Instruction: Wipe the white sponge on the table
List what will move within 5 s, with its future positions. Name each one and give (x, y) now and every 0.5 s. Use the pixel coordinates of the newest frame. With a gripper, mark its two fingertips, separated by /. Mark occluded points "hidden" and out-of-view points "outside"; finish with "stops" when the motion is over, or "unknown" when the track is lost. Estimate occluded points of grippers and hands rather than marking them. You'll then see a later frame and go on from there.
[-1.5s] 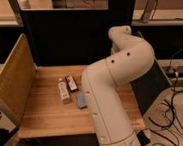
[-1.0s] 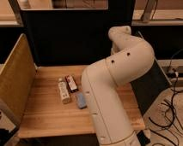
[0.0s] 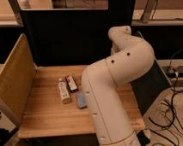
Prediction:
robot's right gripper: (109, 68)/(125, 63) (109, 68)/(125, 63) (110, 67)/(126, 62) (108, 66)/(125, 62) (102, 74)/(119, 68) (94, 80)/(109, 71) (89, 82)/(104, 72) (82, 90)/(95, 78) (78, 96)/(90, 84) (77, 97)/(91, 86) (77, 103)/(92, 93)

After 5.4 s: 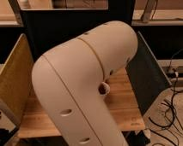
robot's right gripper: (77, 103)/(92, 93) (76, 105)/(90, 95) (77, 105)/(92, 96) (79, 105)/(90, 98) (83, 104)/(86, 102) (89, 102)/(89, 101) (88, 103)/(89, 102) (86, 98)/(87, 97) (83, 98)/(84, 97) (84, 106)/(84, 105) (93, 100)/(93, 99)

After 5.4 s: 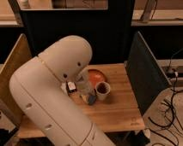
blue-gray sponge: (91, 99) (85, 100) (89, 102) (89, 101) (85, 101) (85, 104) (89, 102) (85, 99) (85, 100) (86, 101) (81, 98)
robot's right gripper: (90, 98)/(91, 98) (84, 101)/(85, 100) (86, 106)/(87, 105) (90, 99)/(91, 98) (83, 101)/(84, 100) (85, 105)/(85, 104) (90, 102)/(90, 101) (86, 97)/(86, 96) (83, 103)/(83, 102) (85, 102)/(88, 97) (75, 103)/(84, 91)

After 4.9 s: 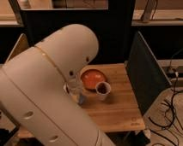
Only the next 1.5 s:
robot's right gripper: (77, 103)/(85, 92) (76, 106)/(87, 93) (78, 101)/(89, 88) (82, 86)/(96, 77)

